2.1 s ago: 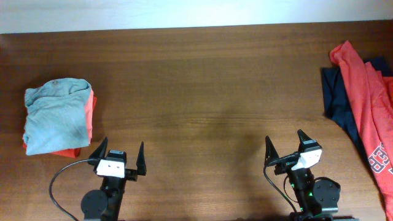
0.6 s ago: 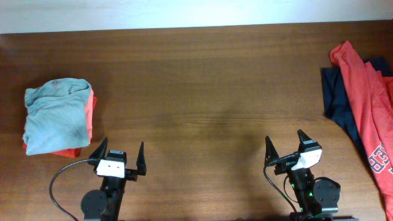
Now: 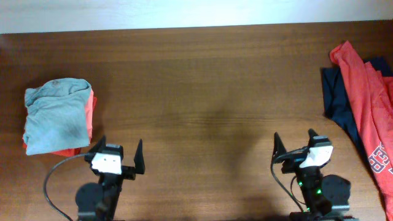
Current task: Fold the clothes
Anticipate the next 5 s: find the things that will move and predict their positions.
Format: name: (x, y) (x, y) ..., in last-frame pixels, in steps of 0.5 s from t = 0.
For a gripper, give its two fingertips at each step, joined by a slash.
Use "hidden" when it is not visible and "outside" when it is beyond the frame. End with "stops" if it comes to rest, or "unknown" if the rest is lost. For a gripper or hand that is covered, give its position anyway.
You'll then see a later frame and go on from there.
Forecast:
red soccer t-shirt: (372, 114) (372, 114) (372, 114) (372, 114) (372, 114) (372, 114) (370, 113) (344, 111) (318, 108) (294, 106) (292, 109)
robot's left gripper: (106, 136)/(139, 140) (105, 119)/(138, 122) (107, 117)/(139, 119) (107, 120)/(139, 122) (110, 121)/(136, 122) (111, 120)/(135, 121) (111, 120)/(135, 121) (111, 118)/(135, 119) (111, 118)/(135, 120) (114, 117)/(145, 120) (149, 92)/(175, 97)
robot's right gripper: (277, 133)/(310, 130) (286, 107)/(320, 108) (356, 75)/(392, 88) (386, 100)/outside (382, 100)/outside (387, 108)/outside (392, 105)/(392, 105) (325, 54)/(325, 54) (204, 61)/(204, 61) (192, 66)/(219, 55) (277, 66)/(314, 63)

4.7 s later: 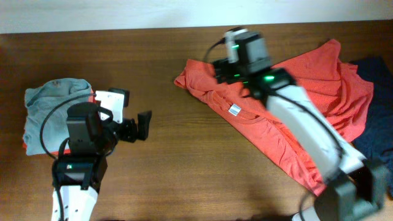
red soccer t-shirt: (292, 109) (292, 109) (292, 109) (292, 109) (291, 108) (239, 95) (208, 88) stops
robot's left gripper: (119, 106)/(149, 111) (172, 95)/(195, 99) (194, 107)/(213, 106) (201, 102)/(215, 101) (198, 94)/(198, 94) (131, 66)/(131, 66) (126, 93)/(144, 79) (165, 125)/(188, 126) (173, 124)/(191, 127) (180, 132)/(197, 135) (182, 136)/(192, 137)
robot's right gripper: (221, 63)/(251, 55) (283, 76)/(320, 74) (284, 83)/(320, 82) (284, 88)/(320, 86) (284, 89)/(320, 87) (284, 90)/(320, 88) (284, 90)/(320, 88) (284, 92)/(321, 89) stops

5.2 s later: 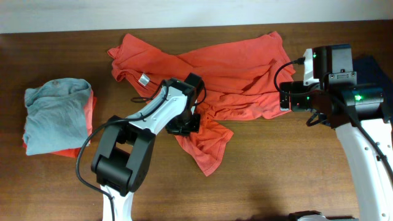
red soccer t-shirt: (208, 88) (201, 88) (200, 91) (200, 92) (200, 92) (200, 92) (197, 89) (197, 88) (208, 98) (205, 128) (201, 71)
robot's left gripper: (186, 136)/(186, 136) (153, 122)/(153, 122) (119, 115)/(119, 115) (116, 115)/(116, 115) (116, 114)/(116, 114) (116, 114)/(116, 114) (116, 114)/(116, 114) (111, 95)/(111, 95) (55, 82)/(55, 82) (71, 55)/(71, 55) outside
robot's right gripper: (284, 94)/(321, 92) (284, 96)/(320, 93) (277, 101)/(309, 98) (281, 113)/(311, 115) (279, 112)/(304, 116) (279, 122)/(298, 125) (287, 126)/(287, 126) (319, 75)/(320, 75) (373, 67)/(374, 67) (350, 53)/(350, 53) (329, 18)/(329, 19)

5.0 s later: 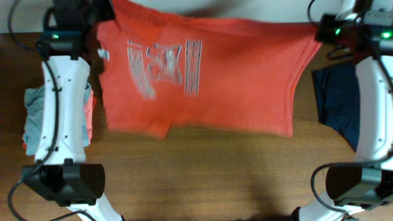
red soccer t-shirt: (201, 71) (193, 43) (197, 64) (200, 85) (203, 100) (200, 93) (199, 87) stops
robot's left gripper: outside (93, 43)/(93, 43) (123, 120)/(123, 120) (126, 149)/(126, 149) (125, 166)/(125, 166) (118, 140)/(118, 140) (118, 115)/(118, 115) (117, 100)/(117, 100) (120, 101)/(120, 101) (112, 100)/(129, 94) (113, 117)/(131, 109)
robot's right gripper: (329, 18)/(329, 19) (326, 55)/(327, 55) (303, 119)/(303, 119) (302, 137)/(302, 137) (305, 157)/(305, 157) (313, 135)/(313, 135) (314, 109)/(314, 109) (308, 99)/(308, 99) (303, 94)/(303, 95) (288, 89)/(303, 92) (287, 102)/(303, 105)

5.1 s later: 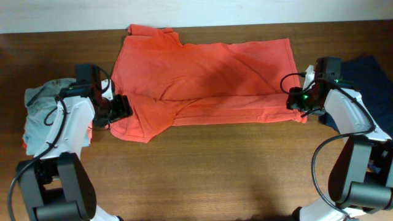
robot's left gripper: (113, 119)/(131, 112) (124, 132)/(129, 130) (130, 130)/(130, 130) (115, 54)/(126, 52) (118, 94)/(135, 88) (123, 112)/(136, 107) stops
robot's right gripper: (287, 103)/(303, 106) (287, 104)/(303, 108) (287, 104)/(303, 108) (287, 105)/(303, 108) (287, 105)/(303, 109) (290, 105)/(307, 109) (289, 104)/(302, 106) (289, 105)/(300, 107) (291, 105)/(302, 106) (296, 105)/(296, 105) (299, 82)/(303, 83)

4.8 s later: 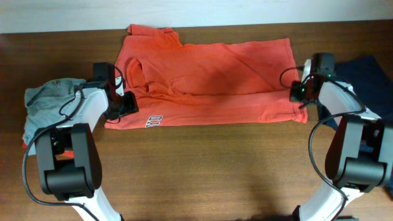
red soccer t-shirt: (201, 82) (202, 81) (202, 81) (202, 81) (202, 81) (202, 87) (203, 98) (204, 108) (203, 117) (201, 120) (198, 121)
robot's left gripper: (124, 113)/(137, 109) (124, 113)/(137, 109) (124, 114)/(137, 109) (124, 118)/(138, 113) (124, 113)/(137, 109) (124, 116)/(138, 112) (127, 134)/(137, 131) (128, 160)/(139, 155) (132, 176)/(142, 171) (118, 169)/(129, 163) (105, 148)/(117, 142)
robot's right gripper: (298, 94)/(299, 94) (297, 79)/(308, 82) (307, 84)/(320, 88) (305, 101)/(313, 104) (292, 99)/(295, 100) (285, 105)/(287, 106) (286, 127)/(289, 127) (291, 136)/(295, 137) (292, 148)/(296, 148) (296, 140)/(301, 141) (302, 124)/(308, 125)

